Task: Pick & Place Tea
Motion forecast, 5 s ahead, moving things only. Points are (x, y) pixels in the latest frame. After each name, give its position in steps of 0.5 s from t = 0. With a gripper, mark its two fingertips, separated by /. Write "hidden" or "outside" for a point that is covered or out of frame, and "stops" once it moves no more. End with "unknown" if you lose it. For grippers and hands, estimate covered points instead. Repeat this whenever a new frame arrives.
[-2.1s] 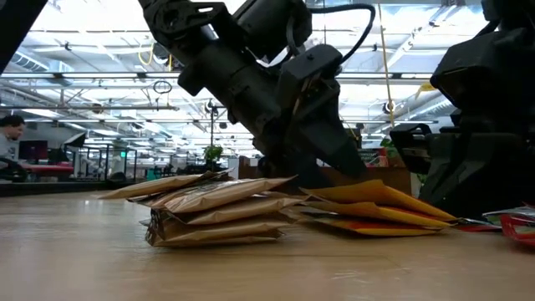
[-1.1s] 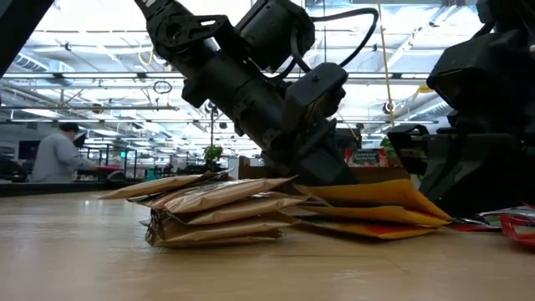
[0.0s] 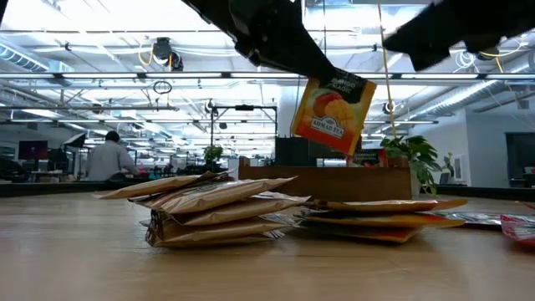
yellow mango tea packet: (334, 112) (340, 99) (343, 96) (348, 104) (349, 113) (329, 119) (319, 153) (318, 171) (317, 173) stops
robot's left gripper: (334, 78)/(334, 78) (341, 64)/(341, 64) (341, 66)/(341, 66) (341, 67)/(341, 67) (301, 66)/(302, 64) (205, 28)/(204, 27) (195, 71)/(193, 69) (196, 68)/(194, 66) (196, 69)/(194, 67) (177, 107)/(175, 102) (170, 147)/(169, 143)
robot's right gripper: (392, 34)/(381, 45) (367, 81)/(356, 93) (359, 86)/(351, 93) (354, 79)/(354, 79) (359, 107)/(359, 107) (331, 103)/(331, 103) (316, 135)/(316, 135) (320, 165)/(320, 165) (315, 160)/(314, 159) (310, 117)/(309, 116) (293, 99)/(292, 99)

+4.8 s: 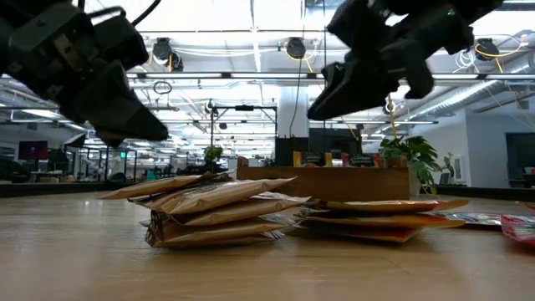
tan apple cinnamon tea packet: (163, 186) (163, 186) (163, 186) (160, 186) (160, 186) (159, 188) (191, 181) (237, 165) (251, 140) (264, 120) (272, 111)
tan apple cinnamon tea packet: (224, 194) (224, 194) (224, 194) (224, 194) (224, 194) (198, 197) (136, 220) (71, 249) stops
tan apple cinnamon tea packet: (238, 209) (238, 209) (238, 209) (238, 209) (238, 209) (222, 214) (211, 232) (209, 253) stops
tan apple cinnamon tea packet: (224, 228) (224, 228) (224, 228) (224, 228) (224, 228) (211, 237) (208, 234) (213, 224) stops
robot's left gripper: (170, 139)/(169, 135) (170, 127)/(169, 122) (153, 182)/(154, 166) (156, 208)/(156, 167) (168, 203)/(167, 171) (181, 218)/(182, 198) (200, 194)/(200, 194) (212, 137)/(212, 136) (223, 118)/(223, 118) (244, 82)/(244, 82) (248, 84)/(248, 84)
robot's right gripper: (309, 117)/(305, 116) (273, 112)/(273, 112) (249, 115)/(249, 115) (253, 126)/(253, 126) (253, 126)/(253, 126) (254, 129)/(254, 129) (256, 133)/(256, 133) (253, 138)/(253, 138) (256, 63)/(255, 63) (283, 76)/(281, 81) (285, 76)/(280, 82)

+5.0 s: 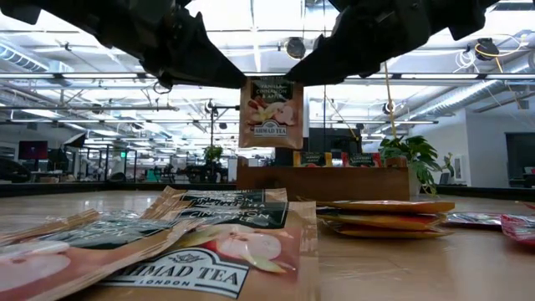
tan apple cinnamon tea packet: (272, 111) (273, 112) (270, 112) (269, 122) (272, 137) (273, 155) (271, 171) (269, 177) stops
robot's left gripper: (248, 84)/(248, 84) (249, 84)/(249, 84) (249, 85)/(250, 83) (211, 71)/(212, 69) (176, 83)/(175, 81) (180, 76)/(179, 75) (180, 76)/(179, 75) (180, 77)/(179, 75) (179, 79)/(178, 78) (197, 70)/(196, 69) (261, 60)/(261, 59)
robot's right gripper: (285, 76)/(280, 82) (283, 87)/(283, 87) (277, 89)/(277, 89) (276, 100)/(276, 100) (278, 116)/(278, 116) (276, 127)/(276, 127) (273, 156)/(273, 156) (276, 160)/(278, 158) (272, 126)/(276, 124) (325, 49)/(325, 49) (364, 45)/(364, 45)

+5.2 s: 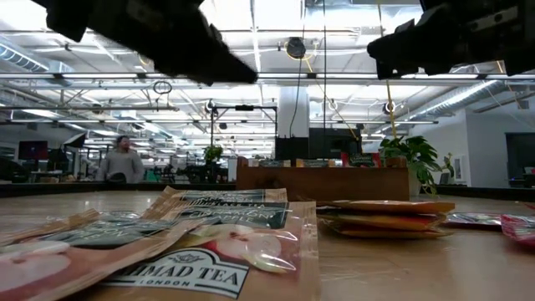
red strawberry tea packet: (528, 229) (528, 229) (528, 229) (528, 229) (528, 229) (528, 229) (528, 229) (526, 223) (523, 215) stops
robot's left gripper: (260, 81)/(260, 80) (254, 69)/(252, 68) (236, 82)/(235, 82) (274, 66)/(273, 65) (347, 41)/(347, 40) outside (512, 128)/outside (499, 144)/outside (499, 177)/outside (474, 188)/(518, 175) (484, 221)/(533, 212)
robot's right gripper: (365, 47)/(365, 47) (378, 62)/(378, 62) (391, 58)/(391, 58) (391, 67)/(391, 67) (444, 80)/(444, 80) outside outside outside outside outside outside

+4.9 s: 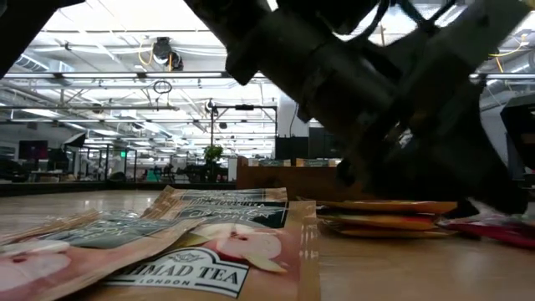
red strawberry tea packet: (520, 214) (518, 216) (510, 175) (473, 110) (457, 87) (449, 73) (441, 59) (441, 69) (450, 89) (436, 101) (400, 122)
robot's left gripper: (477, 217)/(524, 208) (509, 208)/outside (513, 167)/(514, 167) (455, 62)/(456, 61) (449, 18)/(450, 18) (434, 10)/(435, 9) (431, 17)/(432, 16) (426, 15)/(432, 13) outside (205, 43)/(205, 43) (204, 71)/(203, 69)
robot's right gripper: outside outside outside outside outside (490, 39)/(441, 61) (460, 61)/(440, 70) (449, 63)/(449, 63) (459, 90)/(459, 90) (446, 96)/(446, 96) (397, 112)/(397, 112)

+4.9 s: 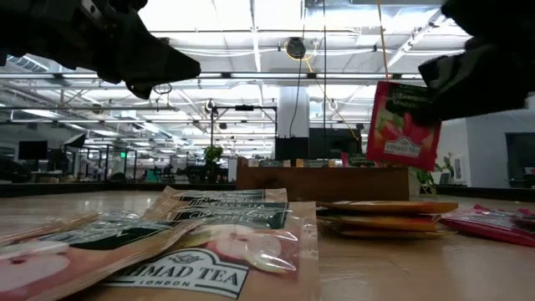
red strawberry tea packet: (405, 125) (382, 107) (364, 128) (369, 149) (369, 155) (369, 162) (369, 168) (368, 170) (368, 172) (368, 174) hidden
robot's left gripper: (203, 71)/(203, 69) (208, 73)/(207, 70) (218, 75)/(218, 73) (222, 80)/(222, 78) (222, 80)/(222, 78) (222, 80)/(222, 78) (222, 80)/(222, 78) (222, 80)/(222, 78) (261, 96)/(261, 94) (294, 98)/(294, 94) (285, 115)/(285, 112)
robot's right gripper: (408, 120)/(408, 120) (383, 102)/(383, 102) (363, 121)/(363, 121) (368, 141)/(368, 141) (373, 153)/(373, 153) (373, 153)/(373, 153) (367, 148)/(366, 147) (357, 134)/(357, 132) (395, 103)/(389, 106) (452, 124)/(449, 124) (362, 174)/(361, 174)

